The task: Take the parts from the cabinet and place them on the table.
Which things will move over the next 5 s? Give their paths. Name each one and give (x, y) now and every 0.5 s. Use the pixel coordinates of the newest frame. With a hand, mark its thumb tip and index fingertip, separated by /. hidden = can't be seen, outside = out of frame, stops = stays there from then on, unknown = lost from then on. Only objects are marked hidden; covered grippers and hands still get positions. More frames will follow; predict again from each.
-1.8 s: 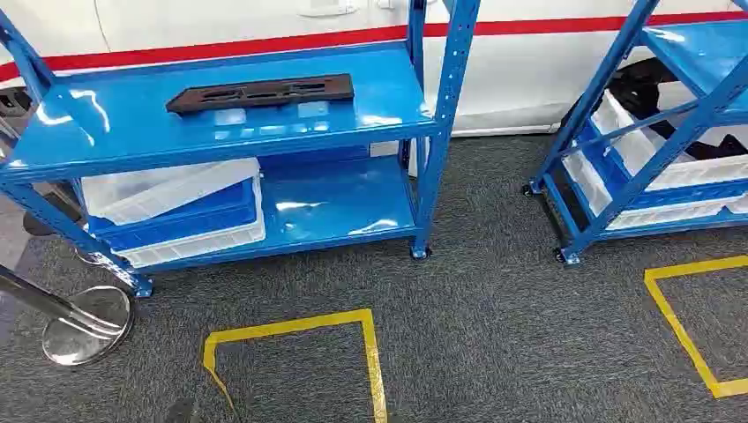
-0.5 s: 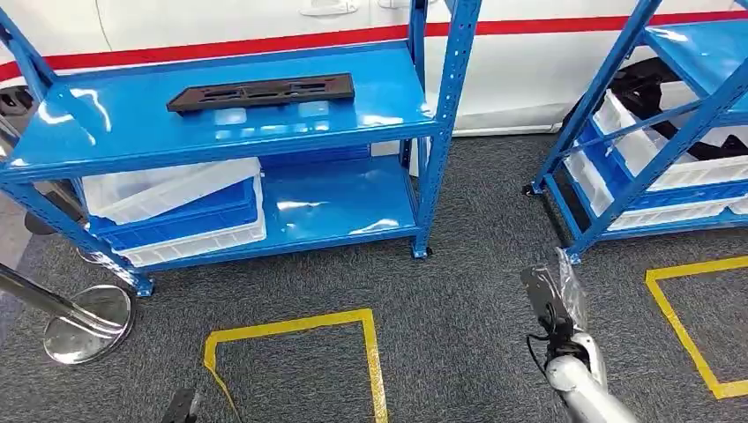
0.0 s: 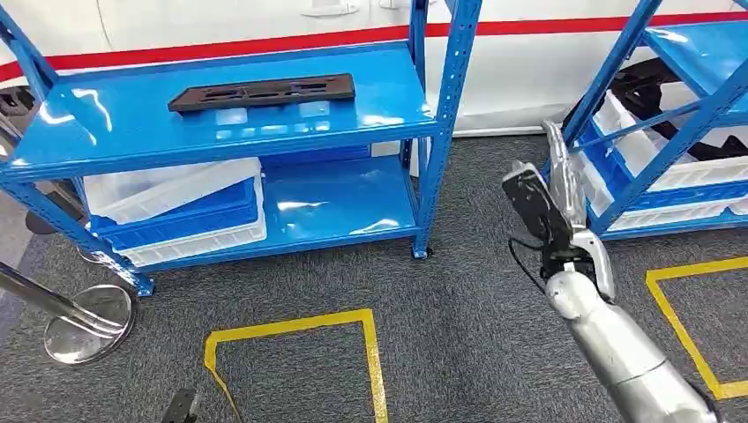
black plastic license plate holder: (263, 92) (263, 92) (263, 92) (263, 92) (263, 92) (262, 92) (253, 93) (248, 94) (258, 93) (264, 92) (270, 90)
right five-fingered robot hand: (517, 166)/(545, 123) (406, 107)/(415, 34) (228, 199)/(191, 98) (151, 294)/(86, 186) (165, 309)/(84, 186) (196, 294)/(124, 162) (218, 259)/(187, 140) (218, 237)/(208, 137) (197, 242)/(182, 152) (186, 252)/(175, 163) (176, 263)/(168, 174)

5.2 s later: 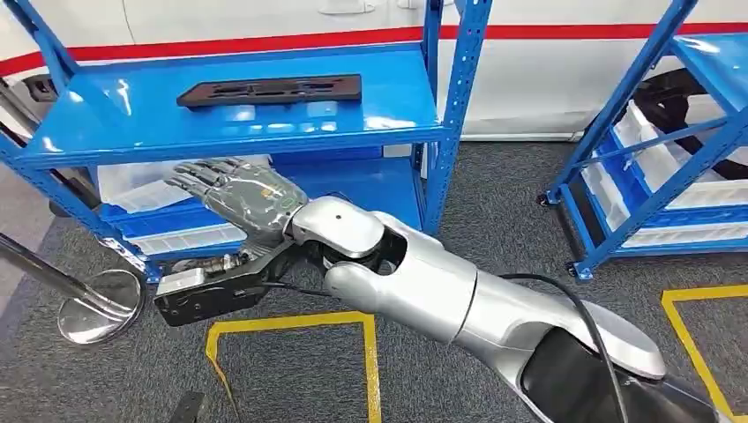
black plastic license plate holder: (272, 90) (304, 85) (346, 86) (363, 88) (371, 90) (372, 92) (359, 100) (368, 118) (365, 137) (359, 155) (341, 166)
right five-fingered robot hand: (172, 268)/(165, 179) (164, 270)/(152, 179) (154, 275)/(140, 176) (161, 260)/(152, 171) (170, 247)/(165, 159) (181, 236)/(179, 144) (194, 246)/(193, 160) (201, 248)/(195, 161) (199, 240)/(196, 153) (195, 231)/(196, 145) (229, 240)/(230, 157)

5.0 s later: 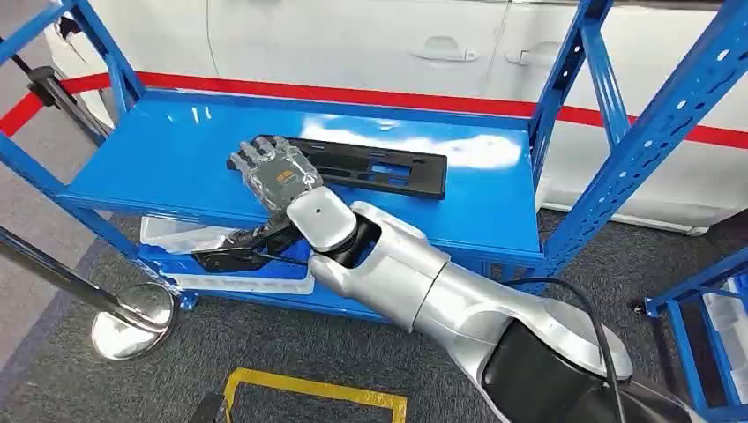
black plastic license plate holder: (341, 166) (356, 166) (347, 168) (356, 167) (351, 172) (346, 183) (342, 203) (355, 216) (357, 225) stops
right five-fingered robot hand: (229, 240)/(230, 157) (248, 268)/(244, 185) (250, 284)/(245, 202) (257, 276)/(249, 190) (260, 272)/(253, 186) (266, 269)/(257, 189) (286, 263)/(280, 202) (316, 250)/(316, 205) (341, 242)/(346, 206) (355, 243)/(360, 204) (362, 243)/(367, 203)

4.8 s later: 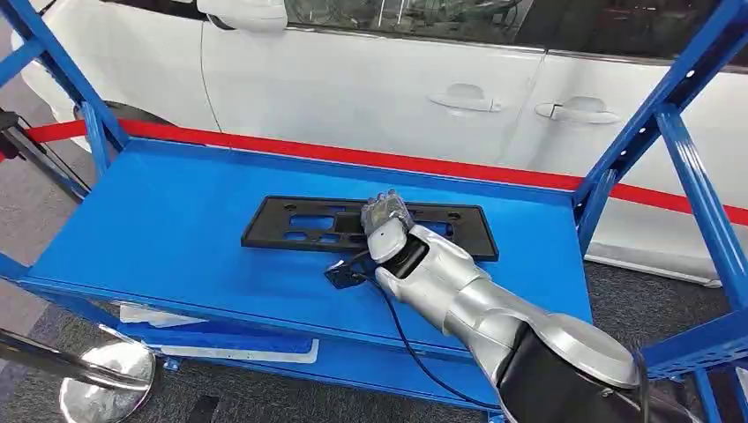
black plastic license plate holder: (370, 227) (349, 222) (356, 219) (361, 216) (363, 215) (361, 214) (345, 203) (332, 200) (332, 172) (338, 155) (333, 158)
right five-fingered robot hand: (359, 243)/(363, 203) (367, 242)/(372, 202) (372, 239)/(378, 204) (375, 235)/(380, 203) (376, 231)/(380, 201) (376, 230)/(378, 198) (359, 215)/(355, 180) (340, 197)/(325, 156) (332, 169)/(319, 123) (335, 157)/(323, 116) (335, 157)/(321, 113)

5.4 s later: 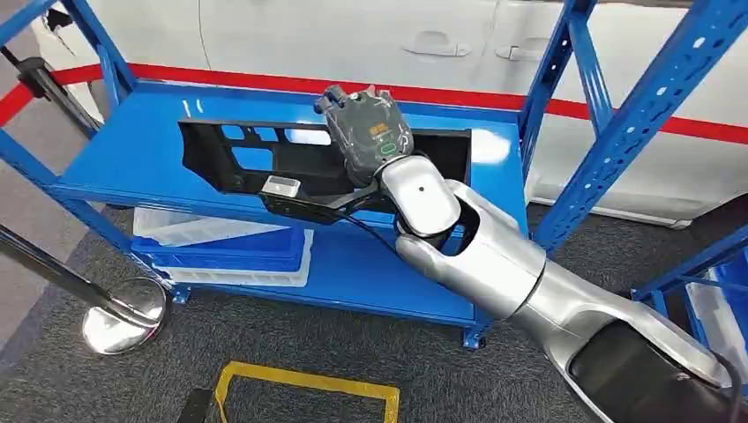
black plastic license plate holder: (327, 164) (325, 169) (312, 166) (303, 166) (305, 166) (304, 166) (298, 166) (286, 162) (281, 158) (286, 153) (293, 156)
right five-fingered robot hand: (333, 158)/(318, 111) (332, 162)/(314, 117) (322, 160)/(302, 115) (317, 160)/(296, 113) (320, 157)/(299, 108) (322, 157)/(301, 107) (318, 157)/(297, 108) (308, 150)/(286, 102) (306, 145)/(284, 97) (311, 143)/(289, 92) (320, 147)/(298, 98)

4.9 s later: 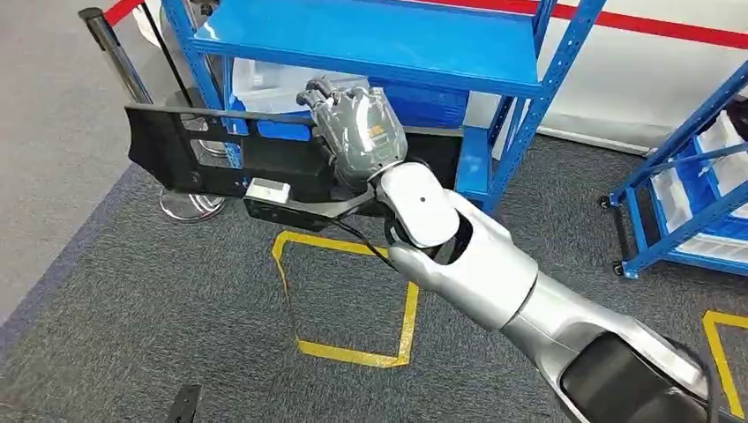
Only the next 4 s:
black plastic license plate holder: (294, 159) (285, 143) (288, 144) (298, 144) (306, 147) (312, 144) (314, 141) (317, 141) (325, 143)
right five-fingered robot hand: (319, 150)/(298, 101) (321, 138)/(298, 86) (328, 139)/(304, 84) (335, 140)/(312, 86) (341, 142)/(318, 89) (346, 142)/(322, 88) (348, 139)/(324, 85) (352, 138)/(330, 84) (358, 141)/(338, 86)

